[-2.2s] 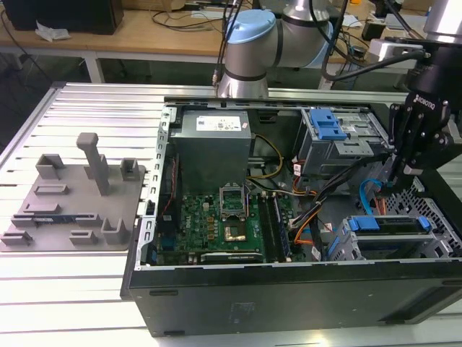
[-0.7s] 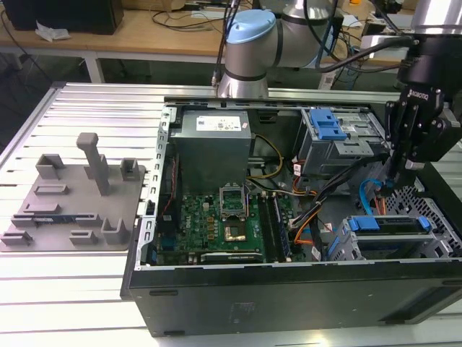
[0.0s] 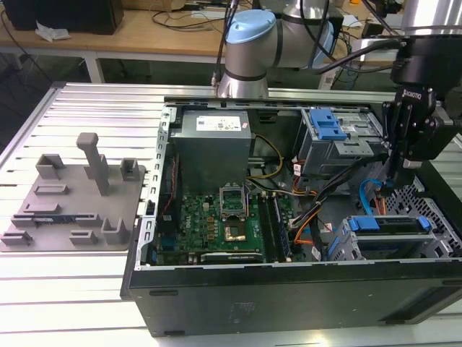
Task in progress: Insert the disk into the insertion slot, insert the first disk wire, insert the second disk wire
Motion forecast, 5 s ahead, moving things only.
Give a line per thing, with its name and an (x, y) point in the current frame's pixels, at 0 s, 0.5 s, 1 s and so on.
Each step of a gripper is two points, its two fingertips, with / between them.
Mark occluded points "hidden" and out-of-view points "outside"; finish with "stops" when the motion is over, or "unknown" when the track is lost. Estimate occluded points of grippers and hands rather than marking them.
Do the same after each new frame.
gripper: (397, 175)/(405, 182) (394, 175)/(402, 182) (394, 177)/(401, 184) (394, 178)/(402, 184) (394, 178)/(402, 185) (394, 179)/(401, 185) (395, 181)/(398, 183) (395, 181)/(398, 183) (396, 181)/(398, 183) (398, 184)/(400, 186) (400, 188)/(402, 190)

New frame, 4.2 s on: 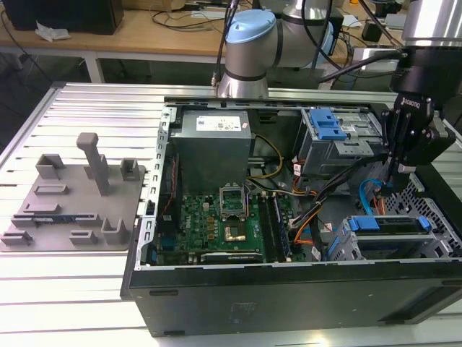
gripper: (397, 182)/(399, 184) (398, 185)/(401, 187) (400, 189)/(402, 192) (404, 192)/(407, 195) stops

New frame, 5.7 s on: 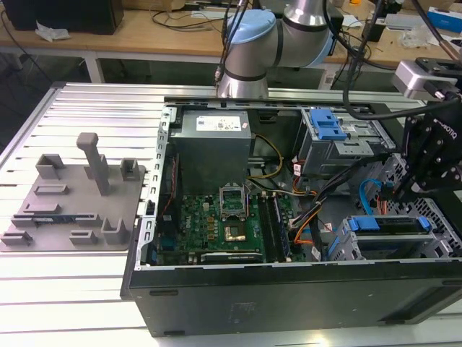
gripper: (406, 193)/(408, 196) (408, 195)/(410, 199) (412, 201)/(414, 205) (413, 204)/(415, 208) (413, 204)/(415, 208) (411, 204)/(413, 207) (413, 205)/(415, 209) stops

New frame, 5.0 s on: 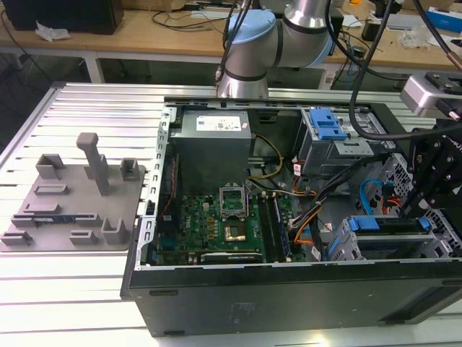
gripper: (412, 208)/(415, 212) (412, 209)/(414, 213) (411, 210)/(413, 214) (410, 211)/(412, 215) (409, 212)/(411, 216) (409, 213)/(411, 217) (408, 211)/(413, 219) (408, 197)/(422, 221) (409, 191)/(425, 217) stops

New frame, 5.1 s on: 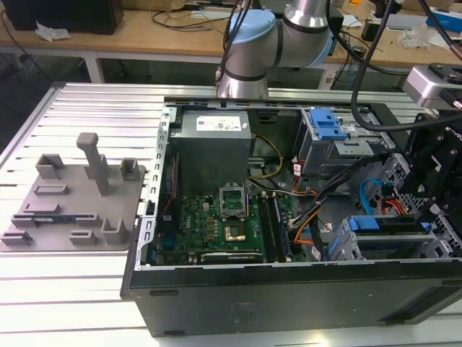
gripper: (409, 191)/(425, 217) (408, 190)/(425, 214) (412, 181)/(430, 204) (418, 182)/(436, 200) (409, 178)/(416, 186) (398, 173)/(405, 180) (393, 177)/(399, 184) (390, 181)/(396, 188) (388, 183)/(394, 190) stops

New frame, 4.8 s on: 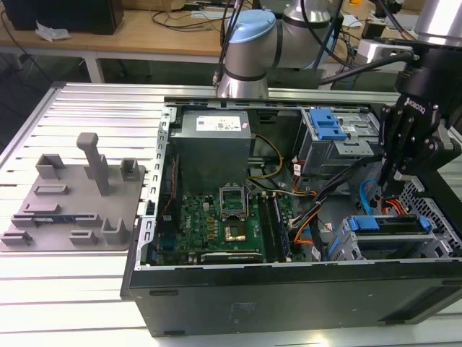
gripper: (388, 184)/(393, 192) (390, 187)/(392, 190) (390, 187)/(392, 190) (389, 187)/(391, 190) (389, 187)/(391, 190) (390, 186)/(391, 189) (391, 186)/(393, 189) (394, 193)/(396, 196) (396, 198)/(398, 202) (398, 201)/(400, 205) (398, 204)/(401, 207)

